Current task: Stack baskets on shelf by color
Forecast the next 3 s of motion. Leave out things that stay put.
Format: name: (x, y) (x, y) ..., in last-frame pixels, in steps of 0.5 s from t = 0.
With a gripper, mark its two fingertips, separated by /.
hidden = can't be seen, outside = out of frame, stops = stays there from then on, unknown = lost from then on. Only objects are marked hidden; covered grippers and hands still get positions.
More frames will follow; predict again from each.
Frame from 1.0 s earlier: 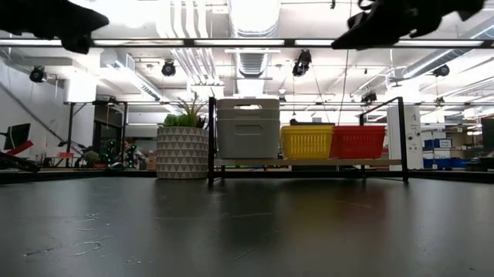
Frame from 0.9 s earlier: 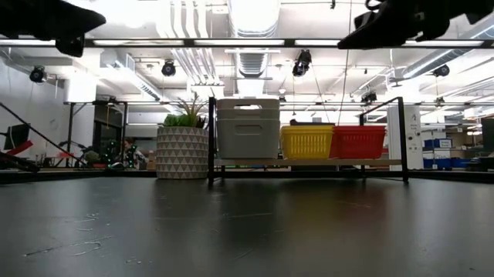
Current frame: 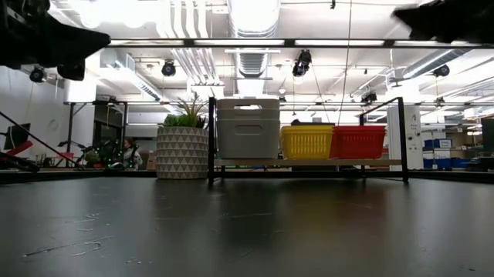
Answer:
left gripper: (110, 41)/(108, 36) (111, 45)/(109, 41) (112, 50)/(110, 46) (113, 55)/(111, 51) (114, 58)/(112, 53) stops

